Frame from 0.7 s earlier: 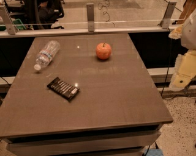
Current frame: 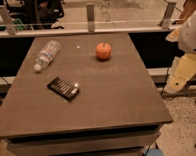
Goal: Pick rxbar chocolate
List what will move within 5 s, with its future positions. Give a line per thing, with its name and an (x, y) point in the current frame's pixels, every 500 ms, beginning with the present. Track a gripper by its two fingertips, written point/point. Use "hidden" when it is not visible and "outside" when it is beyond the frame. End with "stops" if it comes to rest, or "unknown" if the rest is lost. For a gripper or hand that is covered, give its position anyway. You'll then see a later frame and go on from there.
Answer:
black chocolate RXBAR: (63, 89) (63, 89) (63, 89) (63, 89) (63, 89) (63, 89) (63, 89) (65, 88) (67, 88) (70, 85) (75, 80)
robot gripper: (168, 91)/(166, 38) (140, 98)/(141, 47) (112, 104)/(116, 56) (88, 109)/(95, 63) (73, 110)/(83, 66) (61, 112)/(72, 69) (55, 112)/(66, 75) (59, 103)/(67, 78) (63, 95)/(67, 81) (67, 87)/(69, 81) (72, 79)/(74, 74)

